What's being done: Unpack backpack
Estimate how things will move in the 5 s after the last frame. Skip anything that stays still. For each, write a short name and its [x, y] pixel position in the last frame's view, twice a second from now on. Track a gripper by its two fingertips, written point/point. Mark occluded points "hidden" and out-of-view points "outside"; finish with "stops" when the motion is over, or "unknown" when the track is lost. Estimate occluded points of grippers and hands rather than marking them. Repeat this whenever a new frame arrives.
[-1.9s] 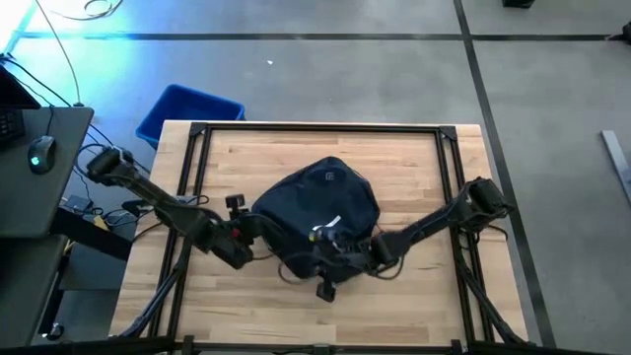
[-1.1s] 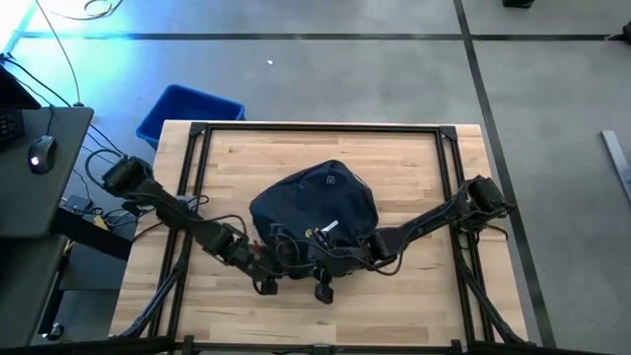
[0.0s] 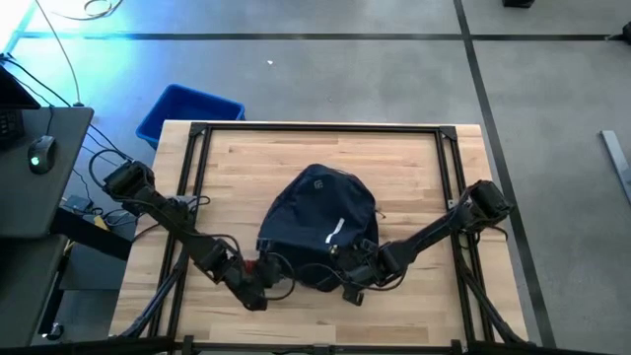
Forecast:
navy blue backpack: [318, 228] [318, 226] [318, 224] [317, 223] [317, 223] [317, 223] [314, 225] [310, 227] [309, 232] [310, 236] [310, 239]
robot's left gripper: [285, 275]/[285, 275] [304, 278]/[302, 285] [305, 268]/[304, 281] [306, 264]/[304, 276] [307, 261]/[306, 272] [303, 271]/[303, 271] [290, 280]/[290, 280] [274, 278]/[274, 278] [266, 276]/[266, 276] stops
robot's right gripper: [348, 273]/[348, 273] [310, 275]/[310, 275] [307, 269]/[307, 269] [307, 271]/[307, 271] [309, 273]/[309, 273] [322, 278]/[322, 278] [339, 271]/[339, 271] [363, 263]/[363, 263] [383, 250]/[383, 250] [381, 268]/[381, 268] [372, 280]/[375, 272]

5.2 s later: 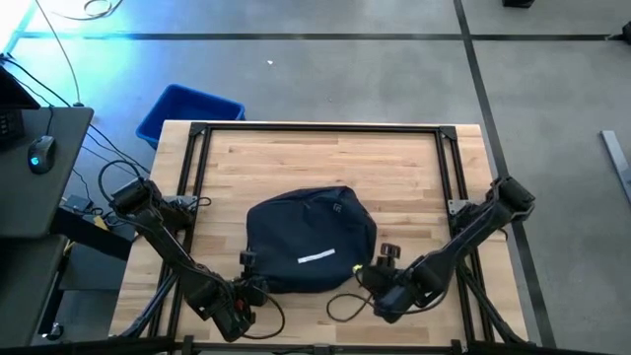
navy blue backpack: [311, 241] [313, 231] [307, 227] [305, 225] [302, 220] [300, 215] [304, 230] [315, 250] [329, 253] [318, 238] [294, 211]
robot's left gripper: [270, 280]/[270, 280] [284, 256]/[284, 256] [288, 252]/[288, 252] [294, 253]/[294, 253] [297, 236]/[297, 236] [280, 191]/[280, 191] [289, 204]/[290, 209] [265, 226]/[266, 233] [263, 236]/[265, 242] [267, 237]/[269, 243] [256, 199]/[259, 206]
robot's right gripper: [369, 285]/[371, 270] [331, 287]/[331, 270] [314, 267]/[316, 250] [300, 260]/[300, 242] [290, 237]/[290, 236] [285, 168]/[285, 168] [307, 225]/[307, 225] [333, 270]/[333, 270] [358, 280]/[358, 280] [337, 262]/[337, 262] [298, 195]/[298, 195]

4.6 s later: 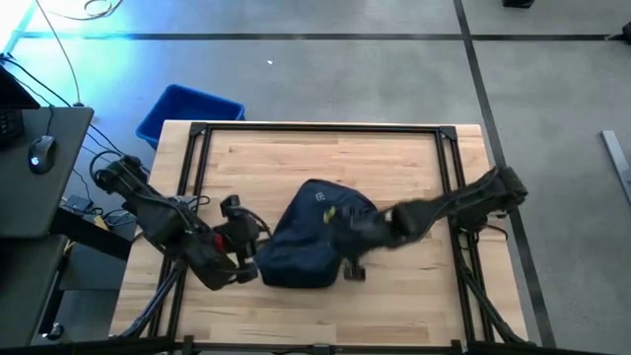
navy blue backpack: [314, 235] [289, 205] [264, 176] [305, 199] [342, 229] [346, 233] [349, 238] [335, 193] [327, 174] stops
robot's left gripper: [269, 230]/[271, 237] [250, 193]/[253, 201] [242, 184]/[245, 191] [238, 179]/[241, 186] [246, 166]/[249, 173] [302, 187]/[304, 193] [326, 223]/[327, 228] [321, 162]/[322, 167] [303, 157]/[304, 162] [292, 202]/[292, 203] [307, 207]/[307, 207]
robot's right gripper: [333, 248]/[333, 248] [288, 176]/[288, 176] [279, 161]/[279, 161] [342, 214]/[342, 214] [385, 261]/[388, 258] [401, 279]/[402, 264] [392, 225]/[398, 216] [377, 244]/[380, 241] [358, 210]/[361, 207] [355, 188]/[359, 187] [357, 169]/[360, 167]

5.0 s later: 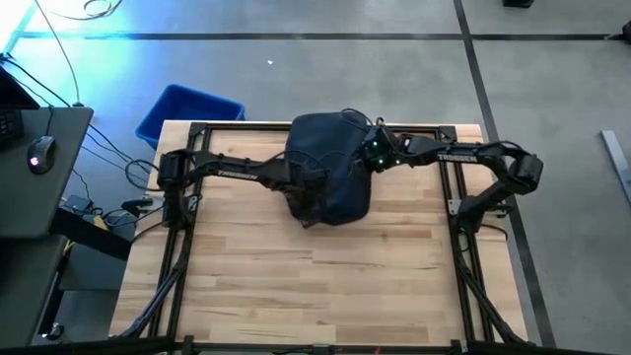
robot's left gripper: [307, 207]/[307, 207] [310, 200]/[310, 200] [290, 171]/[290, 171] [214, 146]/[214, 146] [224, 161]/[224, 161] [247, 179]/[247, 179] [252, 184]/[252, 184] [254, 187]/[254, 187] [254, 187]/[254, 187] [249, 193]/[249, 193] [249, 209]/[249, 209]
robot's right gripper: [357, 169]/[360, 167] [370, 166]/[374, 164] [385, 159]/[388, 156] [430, 161]/[433, 158] [422, 159]/[424, 157] [405, 164]/[407, 163] [405, 165]/[406, 164] [400, 178]/[400, 176] stops

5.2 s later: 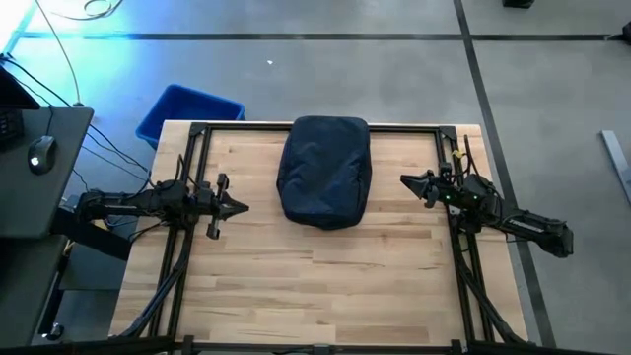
robot's right gripper: [400, 178]/[400, 177] [400, 178]/[400, 177] [398, 200]/[397, 196] stops

